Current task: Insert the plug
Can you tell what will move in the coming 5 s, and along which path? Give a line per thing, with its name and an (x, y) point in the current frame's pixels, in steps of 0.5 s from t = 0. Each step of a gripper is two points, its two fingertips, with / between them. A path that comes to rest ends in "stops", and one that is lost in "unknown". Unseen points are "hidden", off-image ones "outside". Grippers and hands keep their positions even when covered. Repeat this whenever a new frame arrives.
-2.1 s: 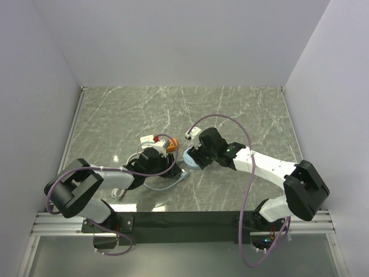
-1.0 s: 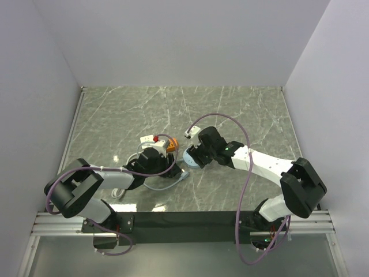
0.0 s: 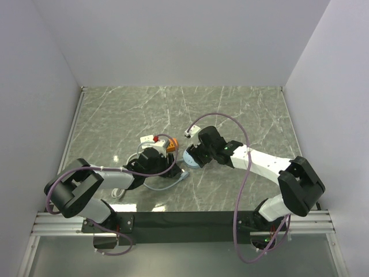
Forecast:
robot's left gripper: (172, 168)/(180, 169) (172, 167)/(180, 169) (172, 167)/(180, 169) (172, 167)/(180, 169) (170, 166)/(179, 167) (167, 164)/(175, 165) (173, 157)/(182, 159) (178, 155)/(186, 158) (180, 154)/(189, 156) (180, 152)/(188, 154) (176, 150)/(184, 151)
robot's right gripper: (196, 160)/(204, 151) (196, 160)/(204, 151) (196, 160)/(204, 151) (196, 160)/(204, 151) (196, 160)/(204, 151) (197, 162)/(205, 153) (197, 162)/(205, 153) (196, 162)/(205, 154) (194, 161)/(203, 153) (192, 161)/(202, 155) (189, 163)/(200, 158)

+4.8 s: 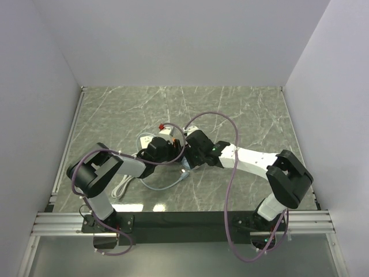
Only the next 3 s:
round light-blue socket: (191, 159) (189, 160) (185, 158) stops
robot's left gripper: (177, 150)/(185, 152) (176, 150)/(184, 151) (174, 149)/(182, 150) (170, 148)/(179, 150) (165, 143)/(180, 146) (147, 117)/(165, 118) (104, 115)/(122, 108)
robot's right gripper: (190, 163)/(200, 157) (188, 163)/(199, 158) (182, 162)/(194, 157) (179, 160)/(190, 156) (183, 157)/(201, 151) (215, 130)/(234, 130) (242, 110)/(261, 114)

